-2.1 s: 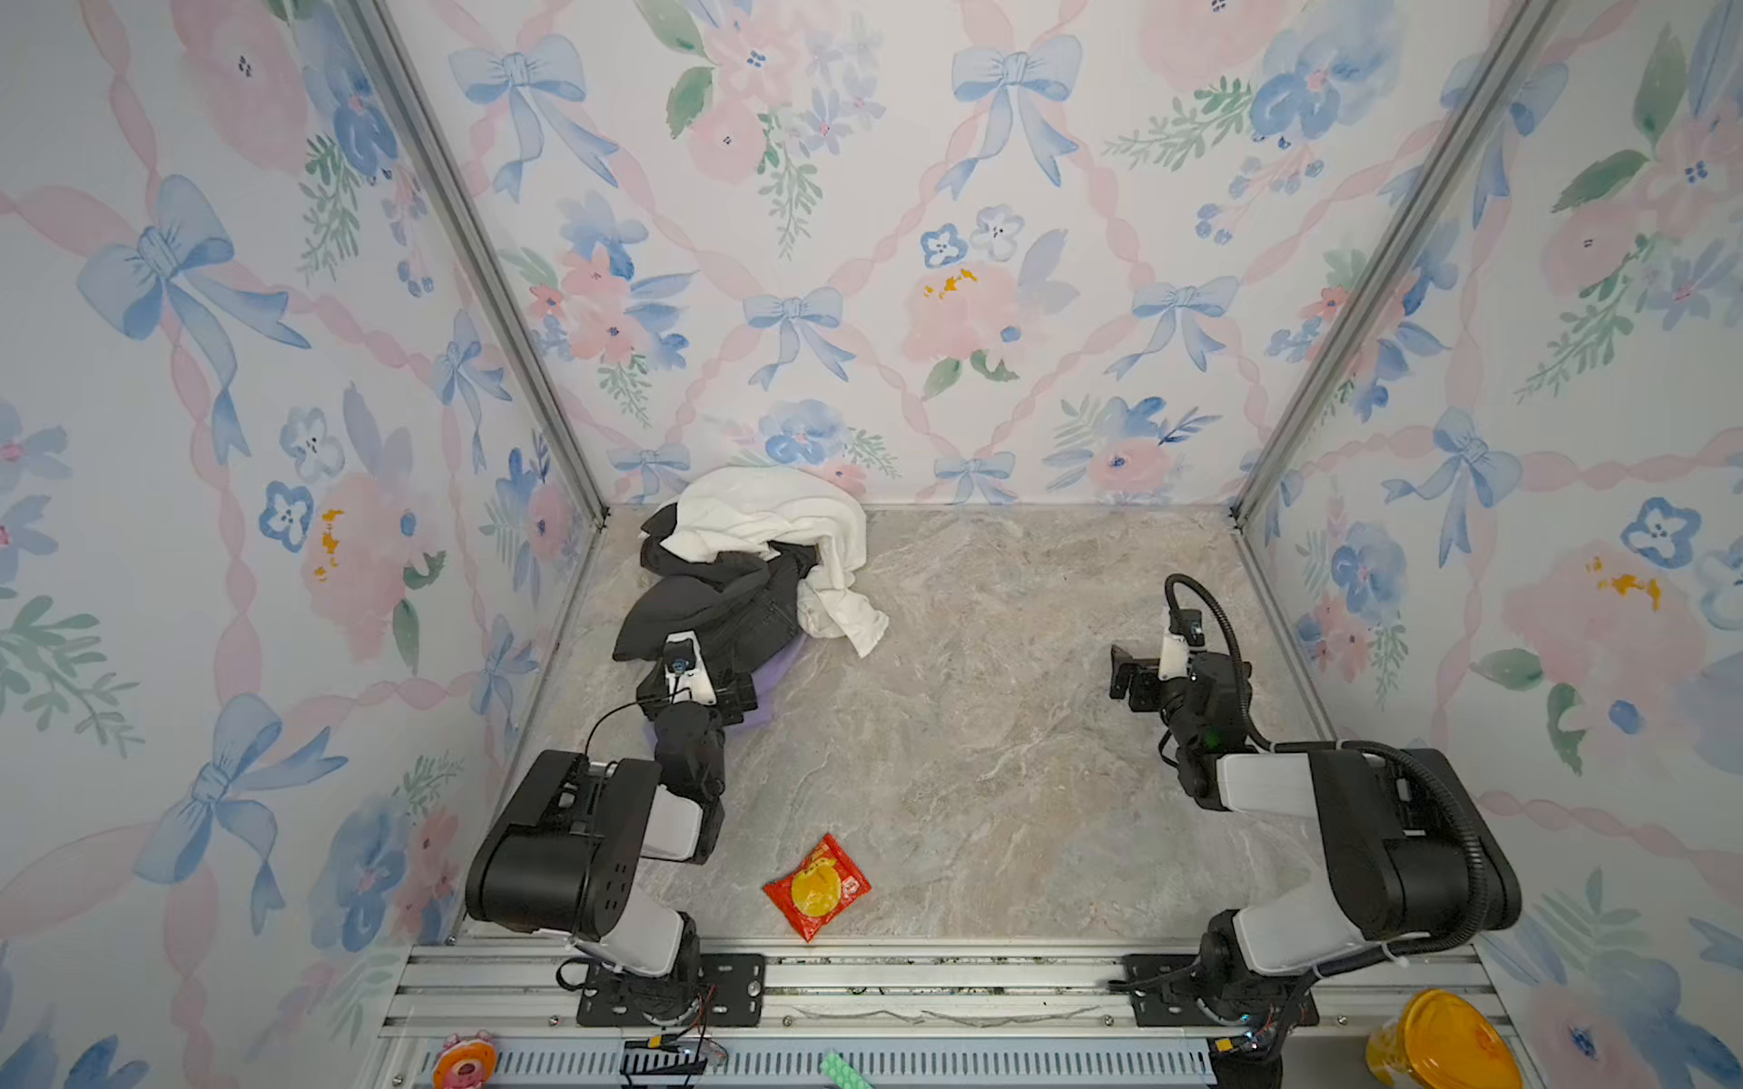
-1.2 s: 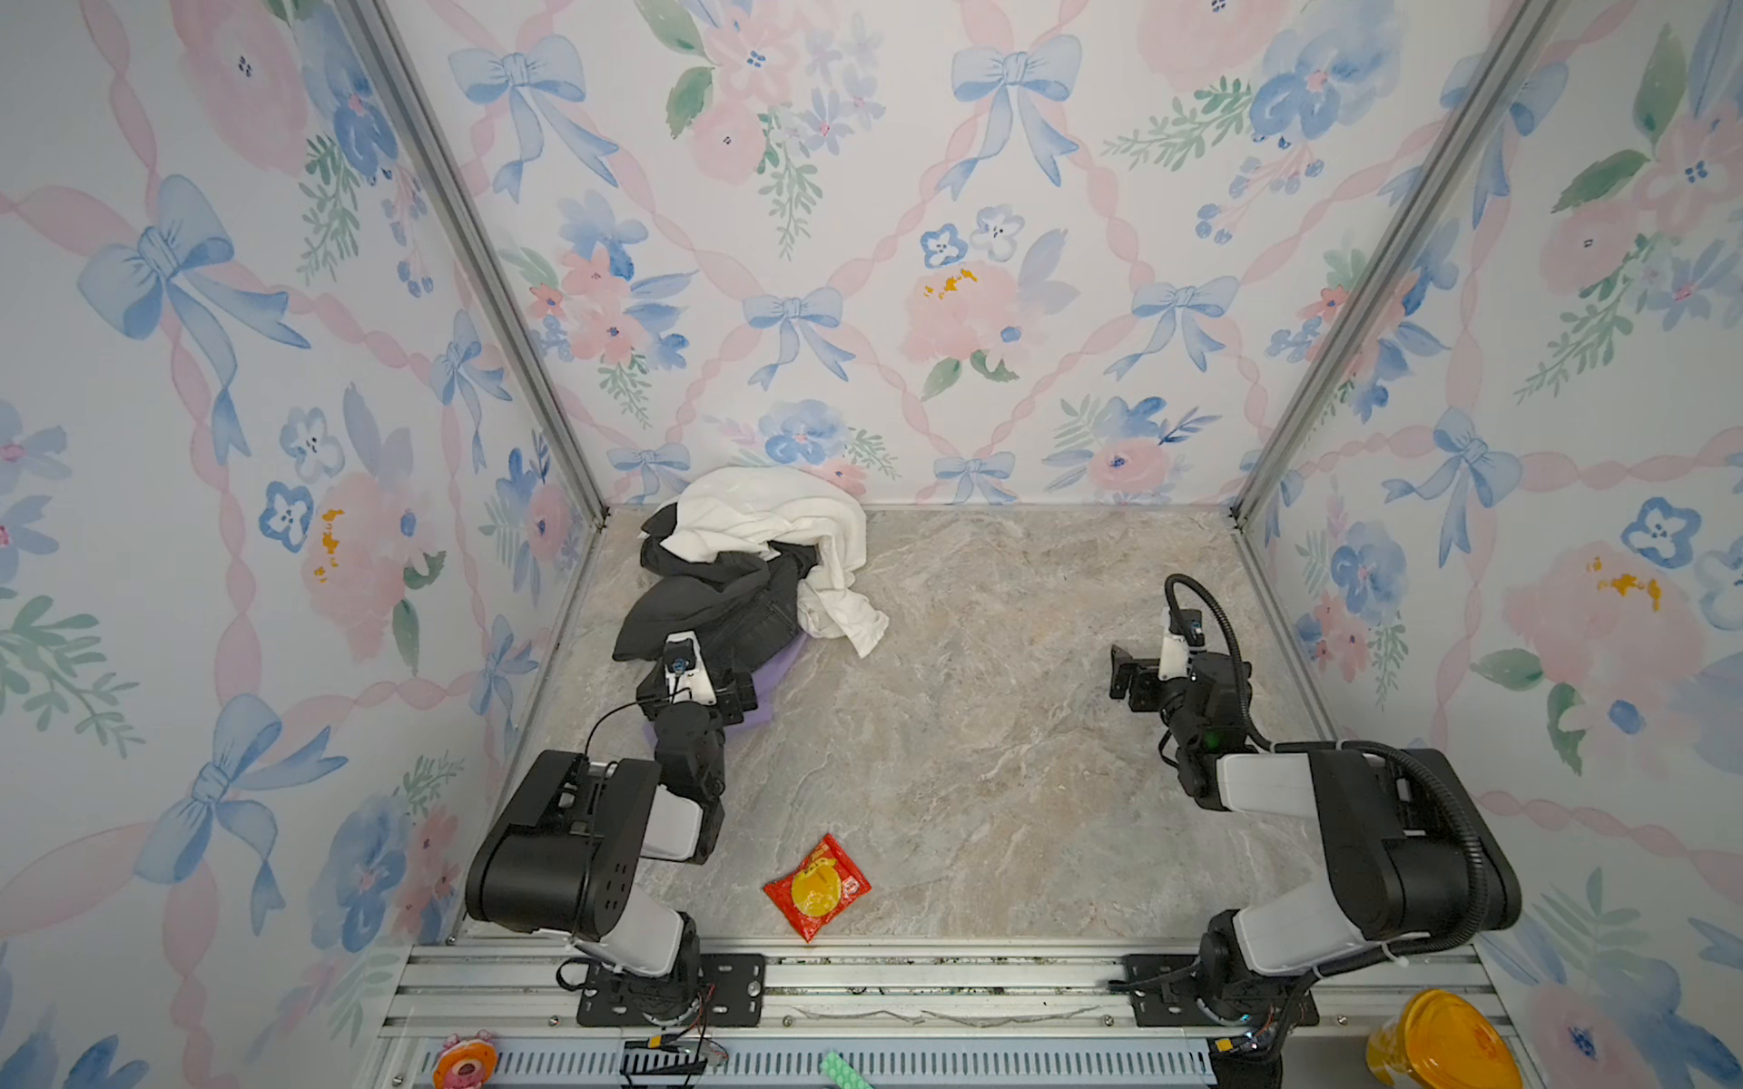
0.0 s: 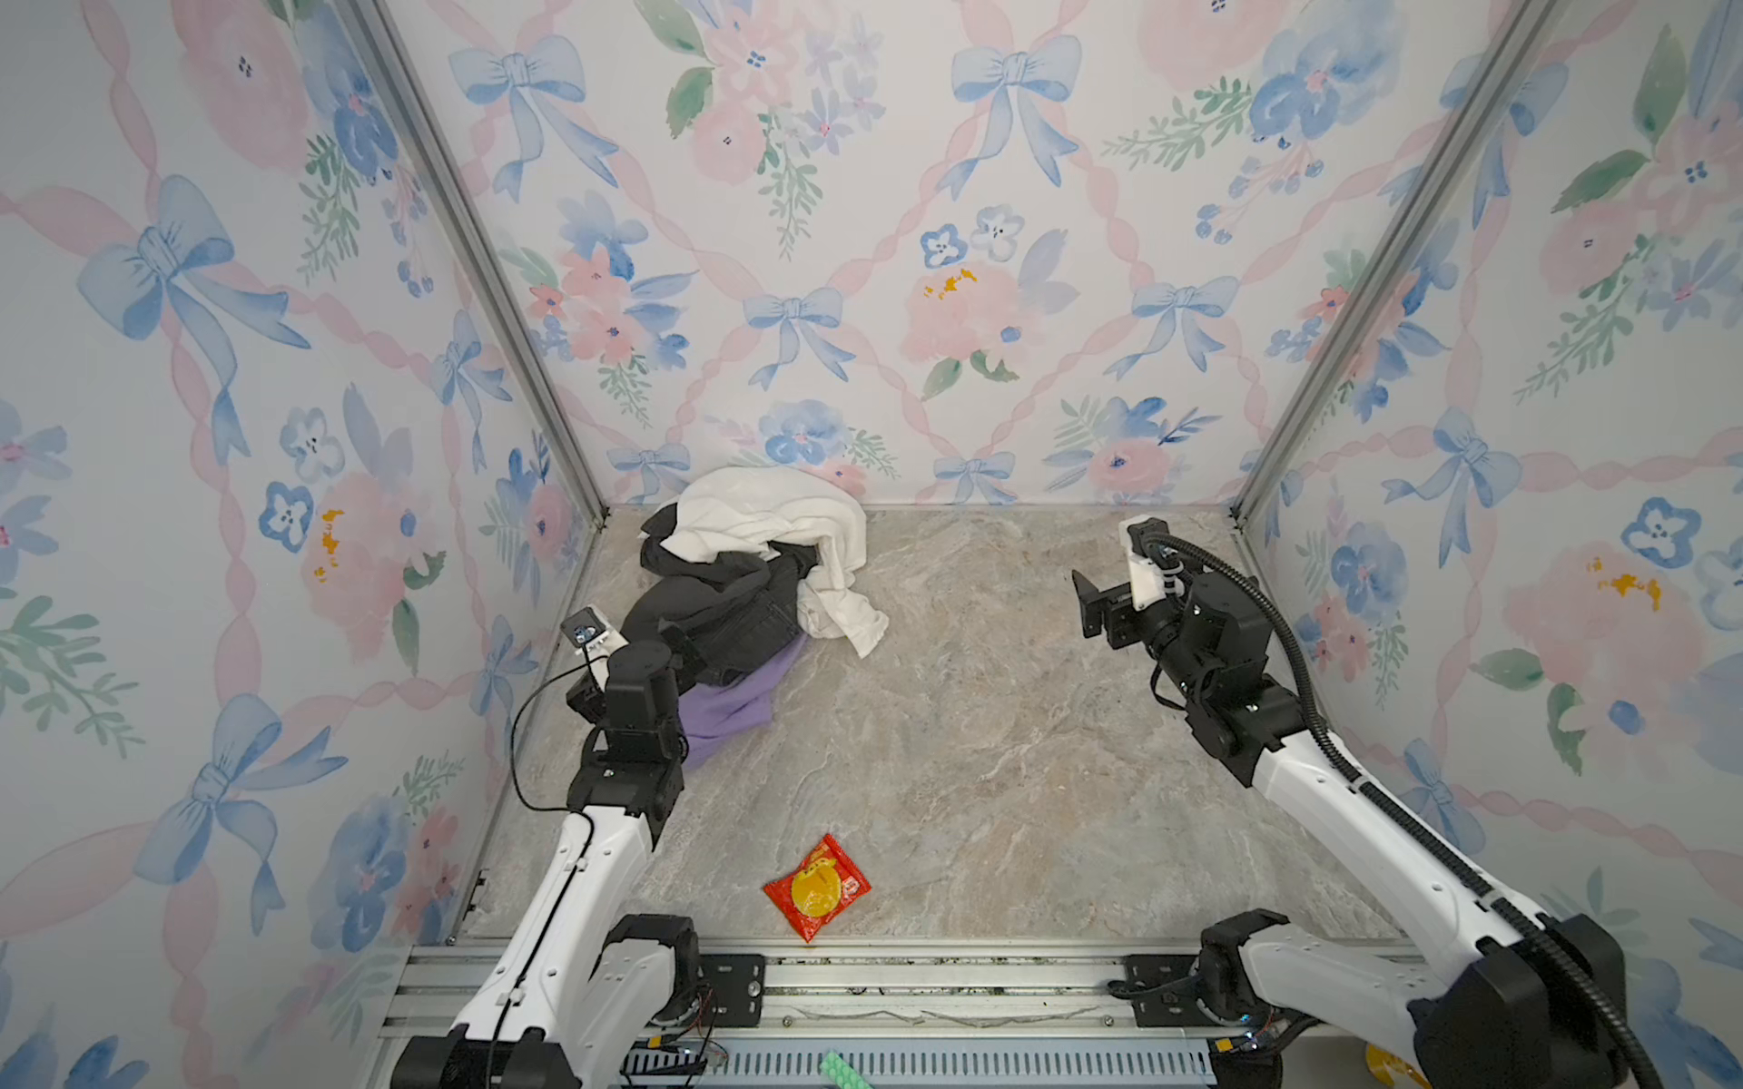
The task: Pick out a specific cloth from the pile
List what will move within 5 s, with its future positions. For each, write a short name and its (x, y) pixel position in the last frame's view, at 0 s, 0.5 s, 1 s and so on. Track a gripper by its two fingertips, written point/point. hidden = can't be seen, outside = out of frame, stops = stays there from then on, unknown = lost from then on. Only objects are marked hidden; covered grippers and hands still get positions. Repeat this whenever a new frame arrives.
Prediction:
purple cloth: (727, 681) (727, 681) (727, 681) (725, 676) (714, 654) (704, 631) (702, 599) (704, 568) (698, 548) (739, 555) (851, 573)
dark grey cloth: (711, 604) (711, 604) (711, 604) (710, 601) (706, 582) (694, 565) (685, 554) (679, 546) (680, 553) (674, 642) (685, 637)
robot's left gripper: (599, 668)/(665, 624) (628, 741)/(682, 701) (670, 749)/(682, 739) (676, 706)/(678, 704) (662, 616)/(664, 614) (656, 540)/(658, 537) (664, 484)/(666, 482) (661, 432)/(662, 430) (645, 353)/(647, 351) (706, 267)/(708, 266) (907, 361)/(910, 361)
robot's right gripper: (1074, 574)/(1147, 548) (1049, 609)/(1118, 574) (1039, 622)/(1106, 584) (1023, 638)/(1087, 596) (1016, 649)/(1079, 604) (1004, 650)/(1065, 602) (1001, 649)/(1062, 601) (998, 651)/(1058, 603) (998, 652)/(1058, 603) (1000, 645)/(1061, 596) (1022, 621)/(1091, 579)

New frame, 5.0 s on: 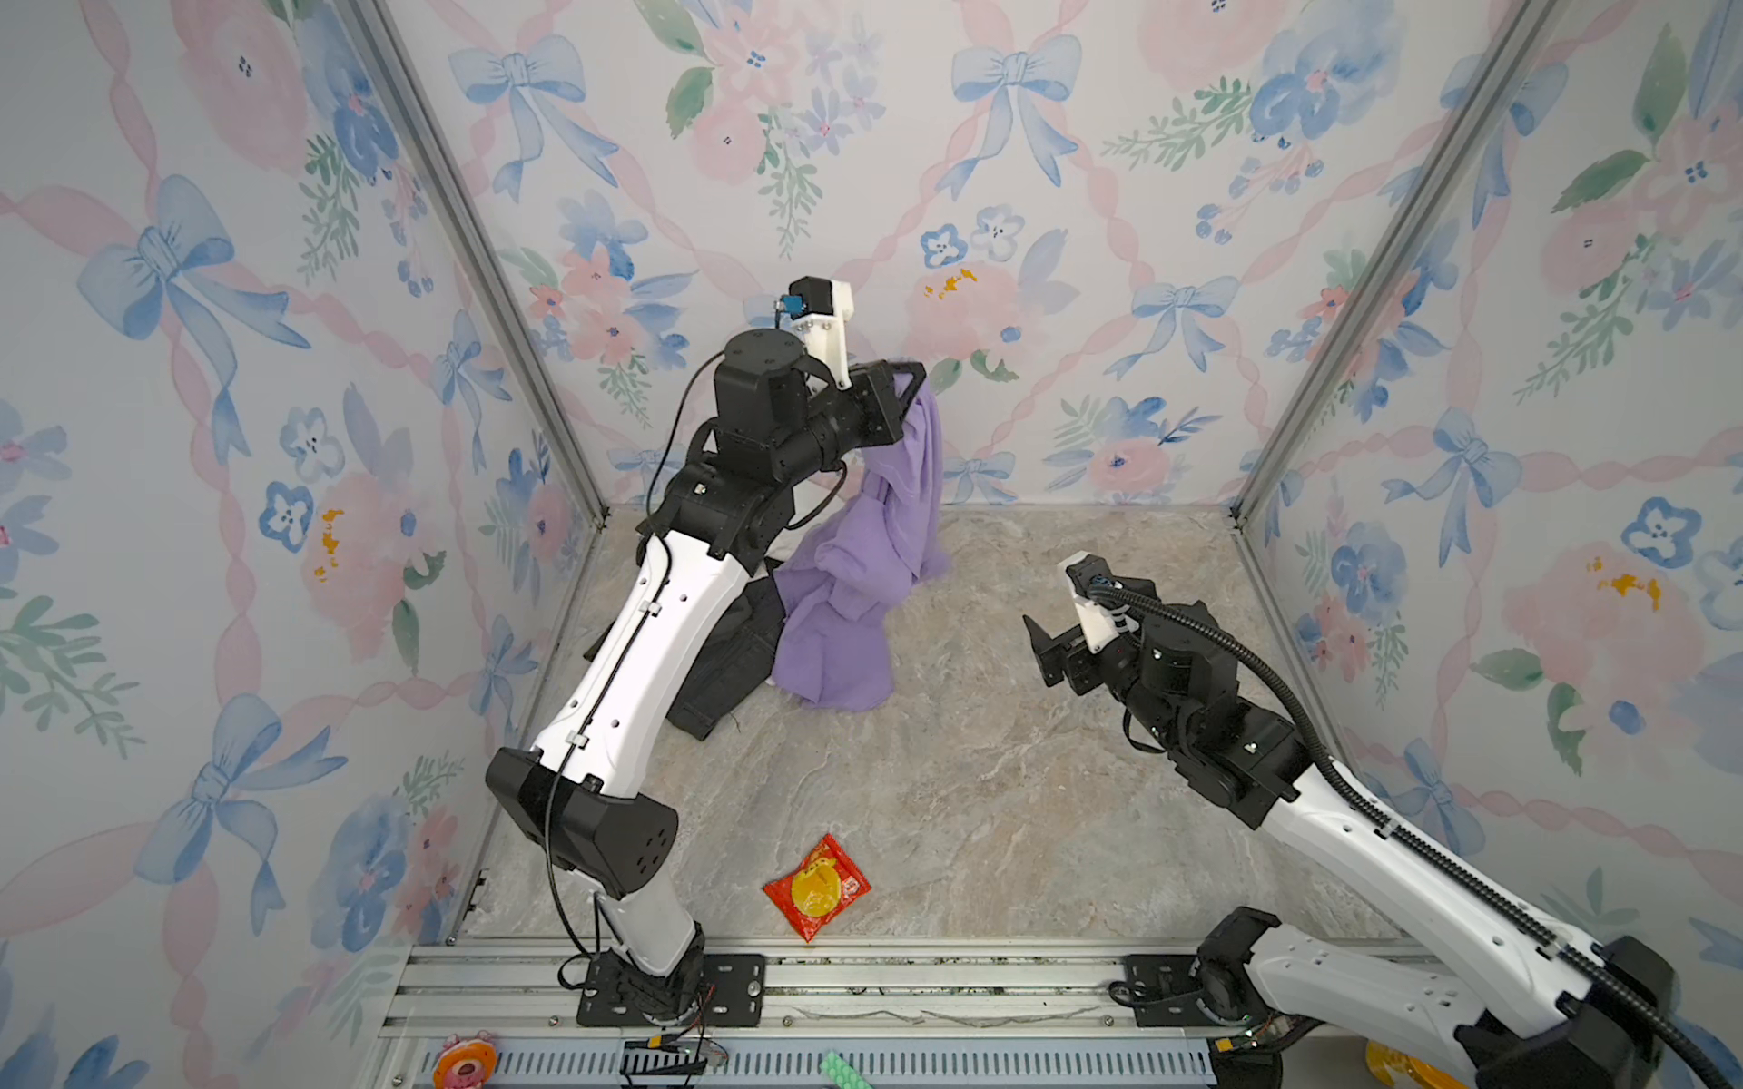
purple cloth: (858, 574) (889, 619) (899, 657) stops
robot's left gripper: (919, 371)/(921, 371) (983, 510)/(1037, 515) (872, 562)/(950, 571) (793, 644)/(863, 626) (786, 685)/(837, 661) (799, 705)/(831, 691) (821, 677)/(823, 676) (860, 557)/(862, 556) (797, 634)/(838, 607) (802, 726)/(841, 689) (836, 720)/(847, 709)
robot's right gripper: (1026, 618)/(1097, 578) (1060, 594)/(1140, 570) (1060, 593)/(1141, 569) (1050, 591)/(1129, 565) (1039, 614)/(1113, 584) (1030, 624)/(1101, 591) (1022, 637)/(1088, 596) (1014, 636)/(1077, 593) (1003, 634)/(1063, 589) stops

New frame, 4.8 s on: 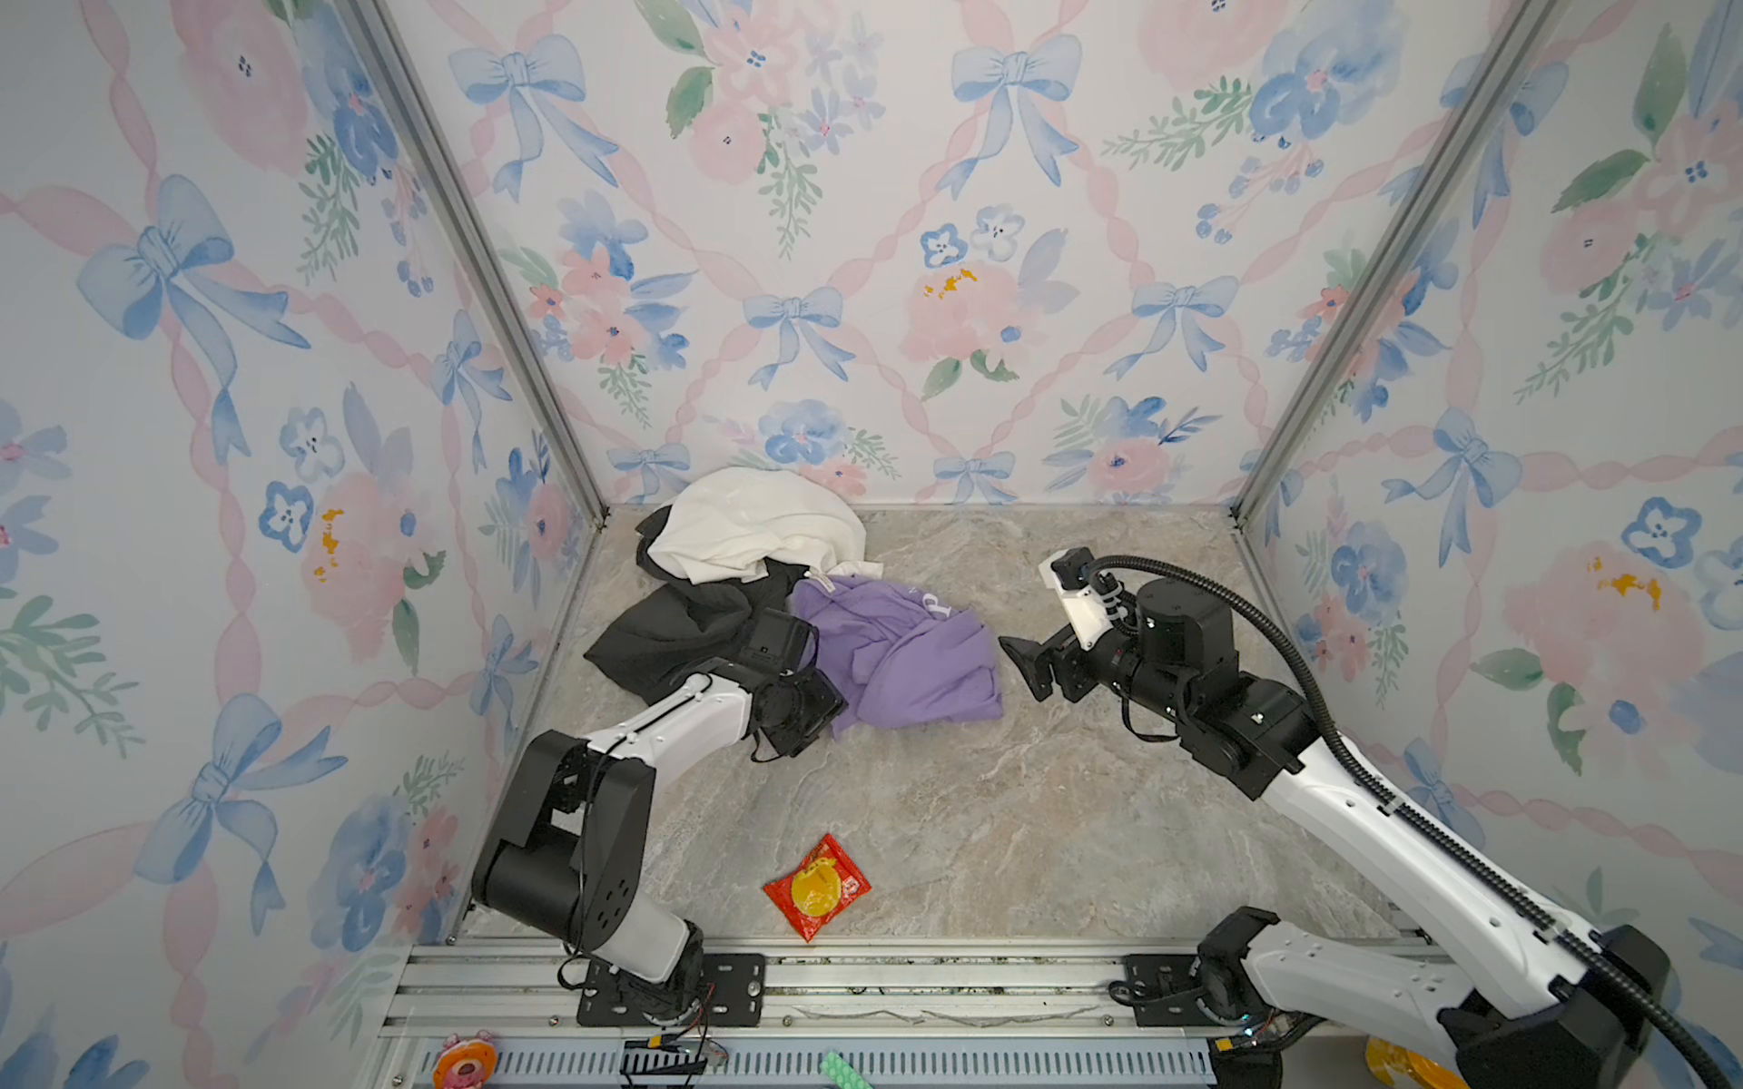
purple cloth: (896, 656) (910, 656) (919, 652) (927, 648) (930, 648) (931, 648) (936, 645) (1086, 603) (1209, 539) (1209, 511) (1197, 486)
robot's left gripper: (817, 735)/(845, 707) (854, 686)/(855, 685) (891, 563)/(892, 561) (954, 545)/(956, 544) (969, 552)/(970, 551) (970, 553)/(971, 552) (937, 551)/(977, 530) (879, 520)/(934, 492) (872, 523)/(928, 494) stops
robot's right gripper: (1003, 639)/(1062, 595) (1004, 642)/(1065, 599) (990, 649)/(1046, 604) (979, 609)/(1026, 573) (969, 578)/(1004, 554) (972, 564)/(977, 560) (993, 550)/(995, 549) (1158, 465)/(1160, 465) (1262, 347)/(1263, 347) (1252, 350)/(1254, 350) (1305, 261)/(1307, 261)

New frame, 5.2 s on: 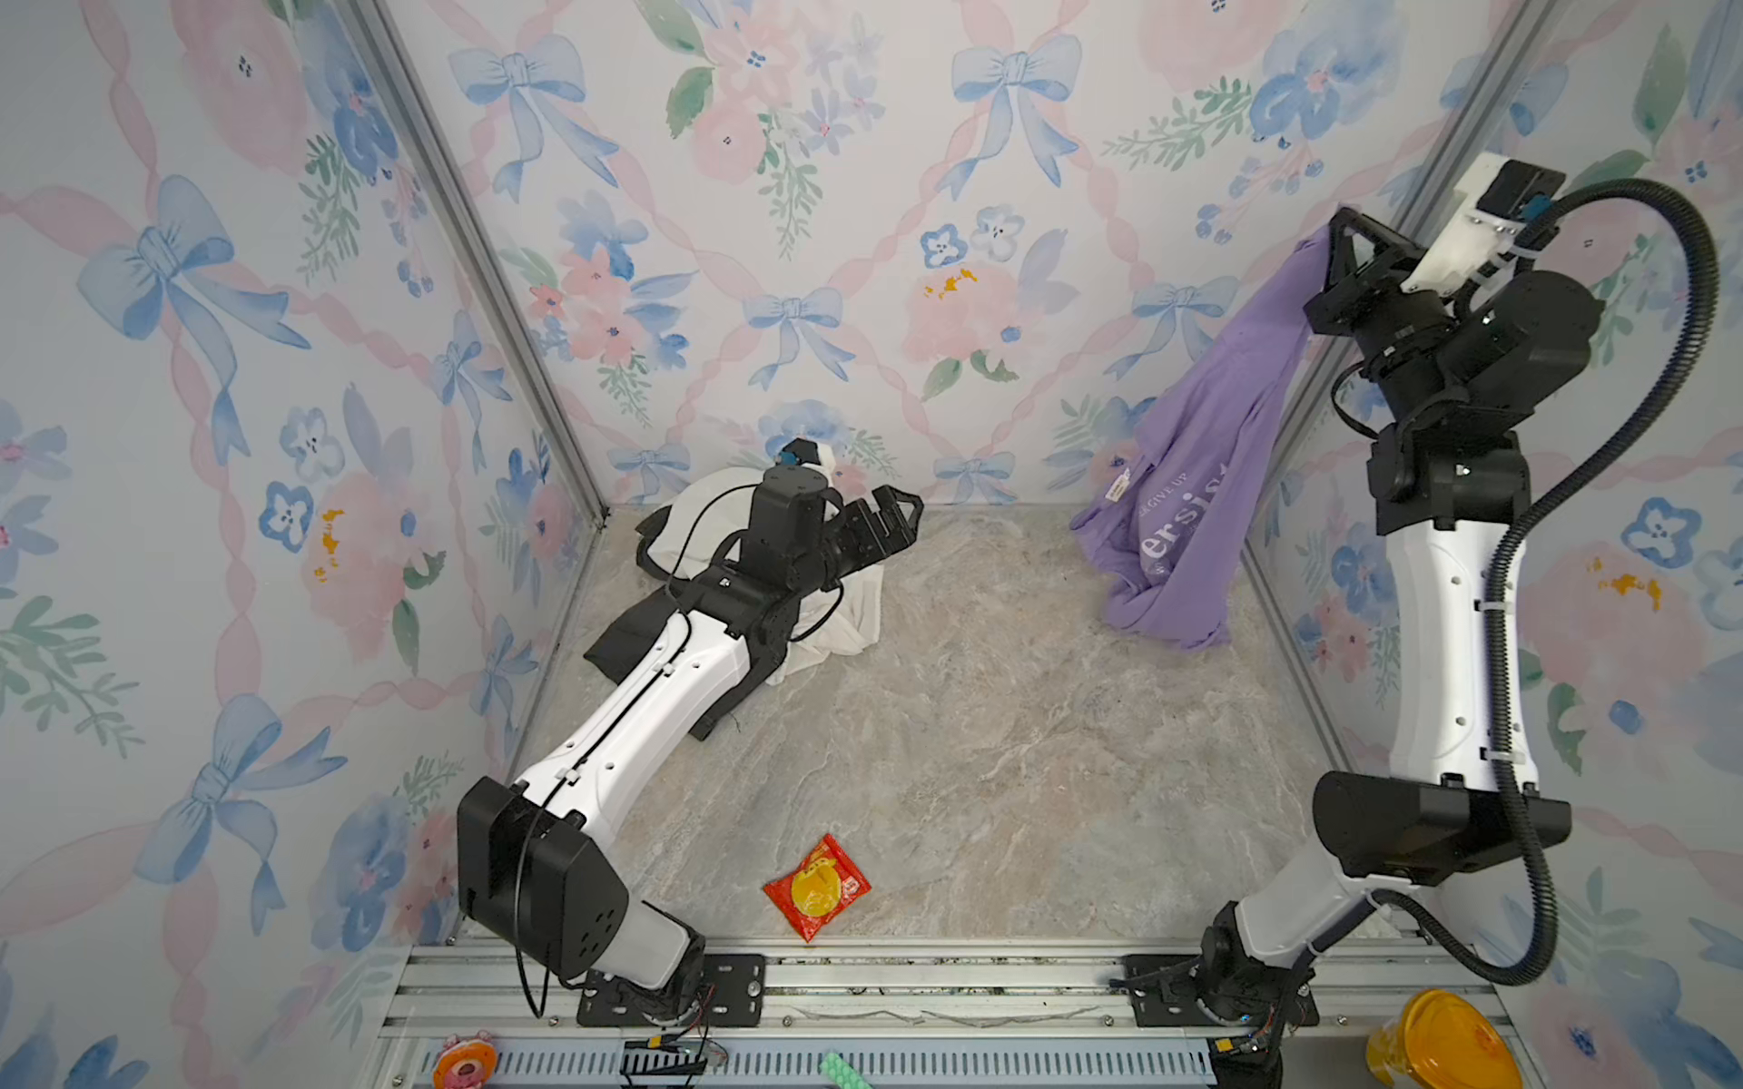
purple cloth: (1196, 474) (1151, 559) (1126, 614) (1114, 643) (1109, 647) (1123, 626) (1142, 595) (1155, 490) (1151, 545) (1125, 641) (1130, 643)
robot's left gripper: (863, 533)/(919, 503) (859, 533)/(915, 504) (860, 533)/(915, 503) (859, 542)/(914, 511) (856, 557)/(911, 526) (838, 553)/(892, 521) (824, 555)/(877, 522) (822, 554)/(875, 520) (823, 554)/(876, 520) (826, 558)/(878, 523) (802, 558)/(857, 524)
robot's right gripper: (1343, 214)/(1346, 214) (1284, 314)/(1286, 314) (1225, 516)/(1227, 516) (1167, 623)/(1172, 625) (1104, 668)/(1127, 672) (1114, 659)/(1117, 659) (1137, 593)/(1141, 594) (1197, 445)/(1201, 446) (1179, 542)/(1182, 543) (1143, 657)/(1158, 661) (1138, 592)/(1200, 610)

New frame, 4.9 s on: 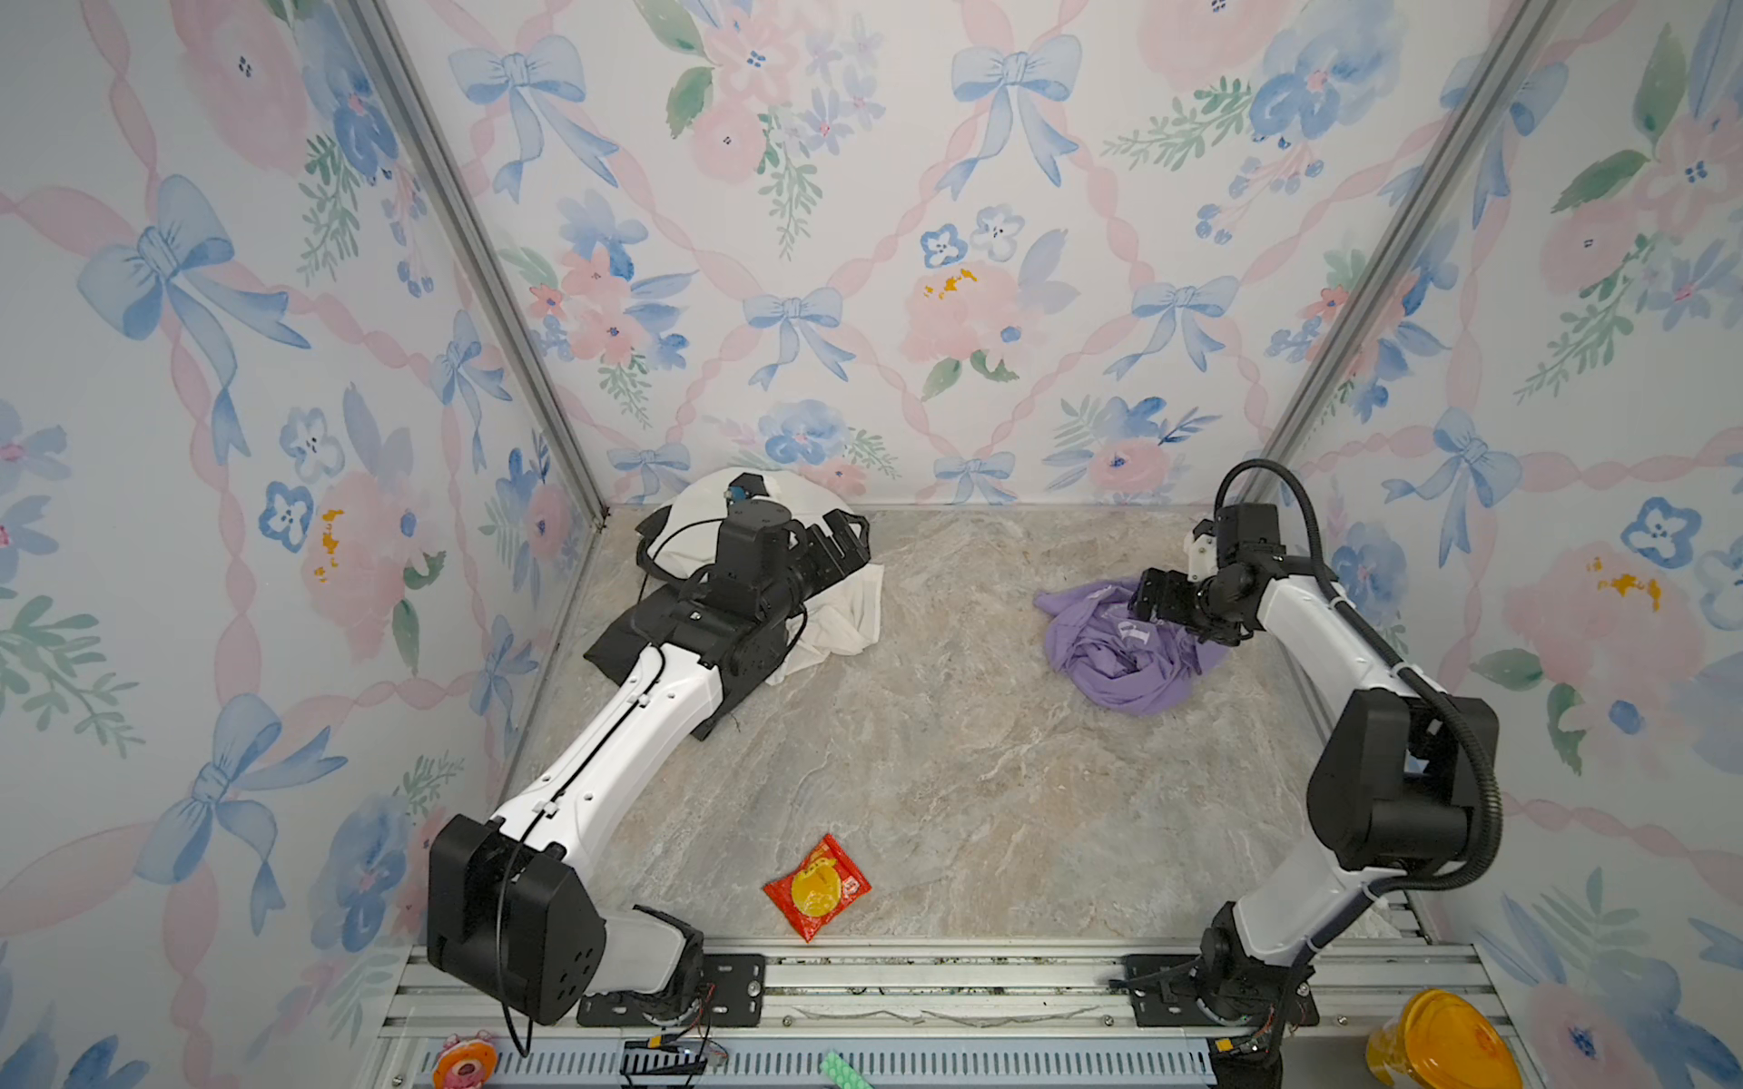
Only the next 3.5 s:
robot's left gripper: (810, 557)/(864, 522) (755, 569)/(816, 538) (678, 640)/(749, 617) (671, 653)/(742, 638) (664, 632)/(735, 617) (656, 672)/(729, 657) stops
robot's right gripper: (1131, 604)/(1191, 623) (1171, 549)/(1239, 565) (1159, 631)/(1227, 639) (1142, 650)/(1207, 656) (1129, 645)/(1190, 648) (1110, 658)/(1170, 655) stops

